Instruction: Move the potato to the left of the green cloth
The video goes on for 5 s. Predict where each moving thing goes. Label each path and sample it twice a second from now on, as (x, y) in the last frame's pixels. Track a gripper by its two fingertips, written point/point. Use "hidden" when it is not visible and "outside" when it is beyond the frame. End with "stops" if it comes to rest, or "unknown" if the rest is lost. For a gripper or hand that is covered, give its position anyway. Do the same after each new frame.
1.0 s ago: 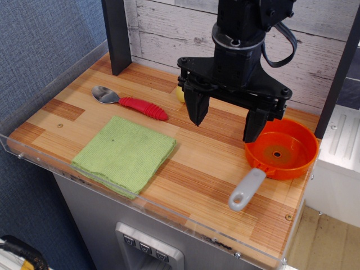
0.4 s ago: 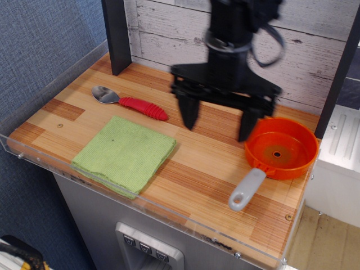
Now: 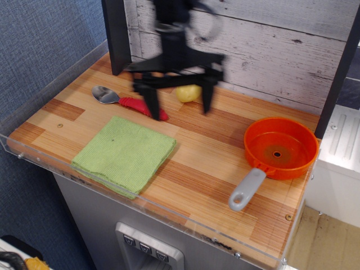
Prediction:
yellow potato: (189, 91) (189, 91) (189, 91) (189, 91) (186, 91) (188, 92) (191, 94) (161, 86) (132, 78) (79, 101) (60, 118)
black gripper: (157, 120)/(206, 114) (148, 109)/(190, 97) (140, 97)/(173, 80) (157, 90)/(189, 77) (169, 96)/(202, 87) (174, 102)/(205, 93) (177, 102)/(203, 94) (147, 94)/(174, 86) (116, 87)/(145, 78) (63, 111)/(93, 100) (44, 127)/(75, 117)

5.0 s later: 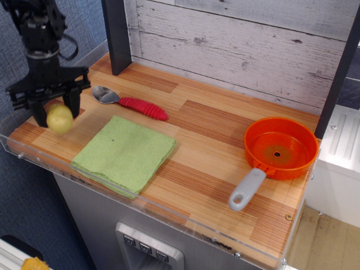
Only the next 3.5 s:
yellow potato: (60, 118) (56, 131) (55, 133) (47, 135) (51, 134) stops
black gripper: (44, 127)/(75, 117) (41, 140)/(71, 129) (38, 143)/(69, 131) (29, 139)/(69, 126) (28, 122)/(70, 113) (73, 95)/(117, 90) (136, 72)/(180, 75) (181, 71)/(224, 79)

